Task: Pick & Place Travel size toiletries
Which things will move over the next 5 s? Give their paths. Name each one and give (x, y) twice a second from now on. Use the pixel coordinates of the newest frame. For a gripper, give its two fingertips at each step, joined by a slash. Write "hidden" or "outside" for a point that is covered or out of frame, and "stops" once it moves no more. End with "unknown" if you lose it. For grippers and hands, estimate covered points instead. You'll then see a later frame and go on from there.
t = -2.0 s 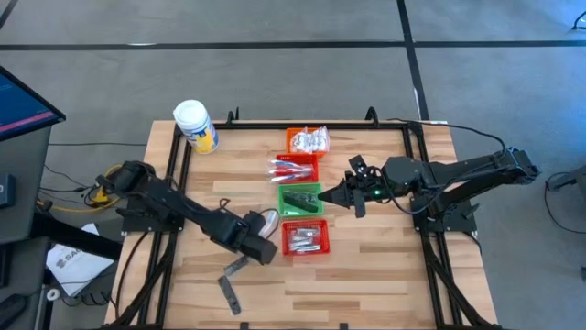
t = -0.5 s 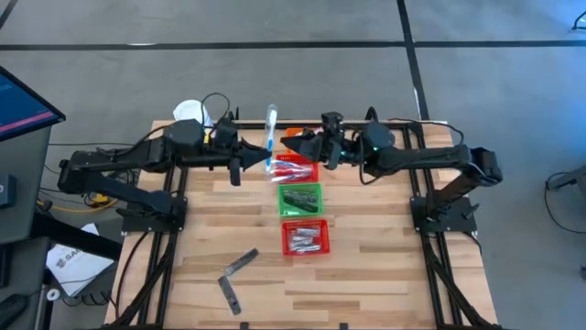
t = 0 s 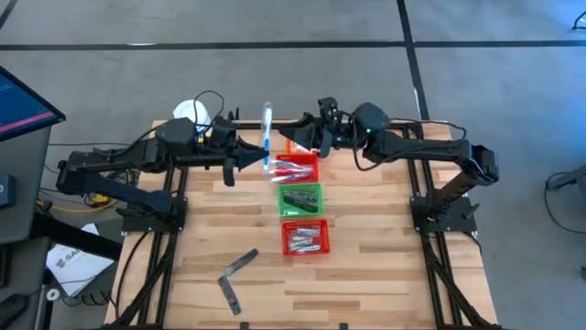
wrapped blue and white toothbrush: (266, 138) (271, 140) (278, 144) (278, 142) (278, 144) (278, 146) (274, 146) (272, 152) (286, 170) (295, 161) (293, 165)
robot's left gripper: (270, 150)/(270, 151) (274, 154)/(274, 154) (281, 155)/(281, 156) (280, 154)/(280, 155) (280, 152)/(280, 156) (280, 151)/(281, 156) (279, 160)/(279, 160) (266, 153)/(266, 153) (281, 177)/(281, 177) (285, 163)/(285, 163) (284, 167)/(284, 167)
robot's right gripper: (279, 132)/(277, 129) (276, 142)/(274, 135) (274, 144)/(273, 138) (274, 141)/(274, 141) (274, 144)/(274, 143) (272, 145)/(272, 145) (275, 157)/(273, 153) (297, 163)/(298, 158) (334, 151)/(335, 146) (346, 151)/(347, 147) (345, 152)/(347, 148)

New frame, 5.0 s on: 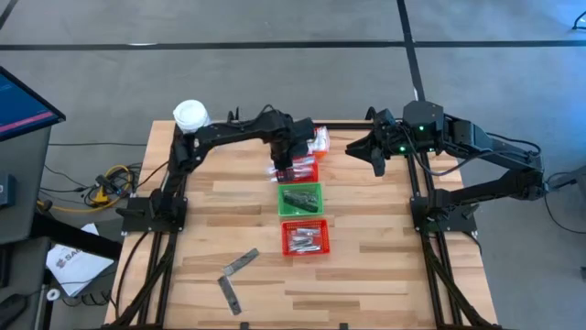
robot's left gripper: (284, 167)/(284, 167) (278, 174)/(278, 174) (281, 180)/(281, 181) (282, 177)/(282, 179) (292, 163)/(292, 169) (298, 143)/(300, 148) (296, 157)/(299, 162) (269, 199)/(270, 201) (252, 238)/(252, 238) (231, 272)/(231, 272) (230, 277)/(230, 277)
robot's right gripper: (345, 152)/(347, 148) (342, 154)/(343, 150) (338, 155)/(340, 151) (338, 156)/(340, 151) (338, 155)/(340, 151) (337, 154)/(339, 149) (324, 162)/(325, 158) (300, 186)/(300, 182) (286, 212)/(285, 209) (283, 218)/(283, 218) (285, 220)/(285, 220)

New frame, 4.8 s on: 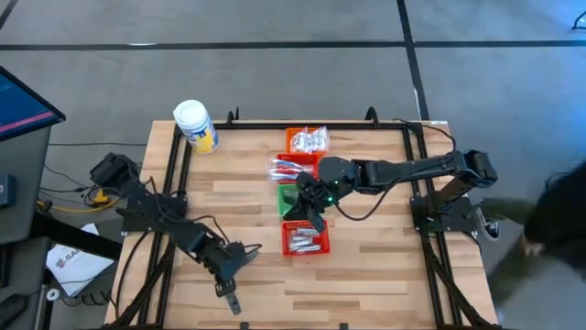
wrapped black comb: (241, 262) (241, 262) (243, 261) (249, 256) (255, 255) (270, 267) (294, 289) (302, 292) stops
robot's left gripper: (231, 279)/(231, 279) (221, 275)/(221, 275) (225, 271)/(225, 271) (237, 257)/(237, 258) (244, 253)/(244, 253) (258, 267)/(258, 267) (285, 295)/(285, 295) (301, 289)/(301, 289) (292, 304)/(292, 304) (294, 295)/(294, 295) (291, 295)/(291, 295)
robot's right gripper: (284, 220)/(284, 220) (286, 221)/(286, 221) (286, 221)/(286, 221) (287, 225)/(287, 225) (287, 228)/(287, 228) (297, 239)/(297, 239) (311, 264)/(311, 264) (330, 284)/(330, 284) (334, 286)/(334, 286) (327, 294)/(326, 286) (329, 305)/(326, 293)

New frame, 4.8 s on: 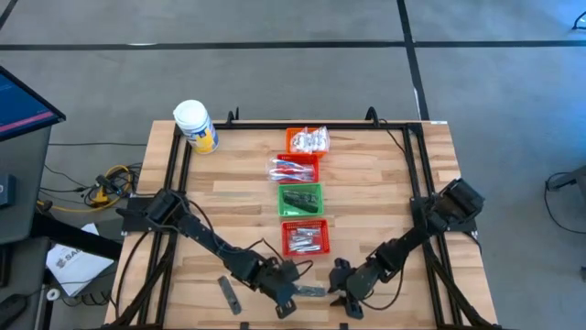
wrapped black comb: (305, 291) (305, 291) (305, 291) (305, 291) (305, 291) (305, 290) (306, 289) (306, 289) (307, 289) (310, 292) (315, 297)
robot's right gripper: (330, 305)/(328, 293) (325, 299)/(323, 288) (325, 295)/(323, 283) (324, 290)/(323, 279) (321, 293)/(320, 282) (319, 292)/(319, 281) (319, 291)/(318, 280) (321, 295)/(320, 286) (323, 297)/(323, 295) (319, 302)/(320, 285) (317, 302)/(320, 285)

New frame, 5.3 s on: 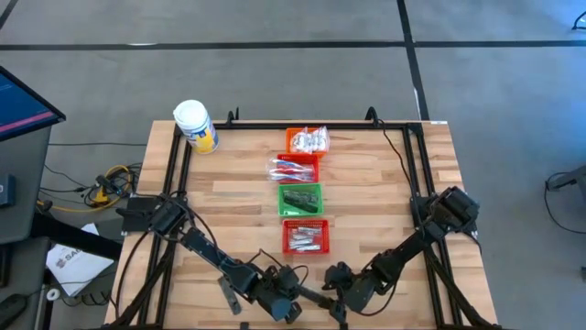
wrapped black comb: (314, 297) (313, 294) (313, 293) (314, 294) (315, 293) (316, 267) (317, 220) (310, 204) (302, 199) stops
robot's left gripper: (293, 297)/(293, 297) (295, 294)/(295, 294) (298, 287)/(298, 287) (299, 286)/(299, 286) (298, 289)/(298, 289) (292, 265)/(292, 265) (292, 221)/(292, 221) (291, 191)/(291, 191) (287, 181)/(287, 181) stops
robot's right gripper: (319, 306)/(323, 290) (318, 308)/(322, 294) (318, 309)/(321, 295) (320, 304)/(321, 301) (322, 301)/(322, 301) (332, 289)/(332, 289) (336, 228)/(336, 228) (324, 202)/(324, 202) (318, 199)/(318, 199) (309, 198)/(309, 198) (308, 198)/(308, 198)

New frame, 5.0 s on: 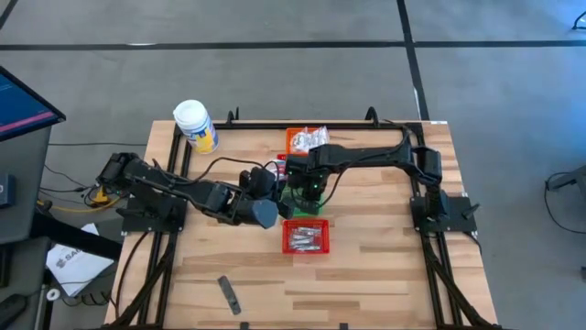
robot's left gripper: (286, 181)/(286, 181) (286, 181)/(286, 181) (286, 181)/(287, 181) (286, 181)/(287, 181) (287, 184)/(287, 184) (290, 206)/(290, 206) (280, 230)/(280, 231) (253, 259)/(253, 259) (222, 290)/(222, 290) (223, 296)/(223, 296) (231, 305)/(231, 305)
robot's right gripper: (308, 198)/(308, 198) (309, 202)/(309, 202) (311, 203)/(311, 203) (310, 205)/(310, 201) (310, 205)/(311, 200) (309, 206)/(309, 201) (298, 202)/(299, 199) (293, 229)/(293, 229) (298, 249)/(298, 249) (301, 262)/(301, 262) (306, 281)/(306, 281)

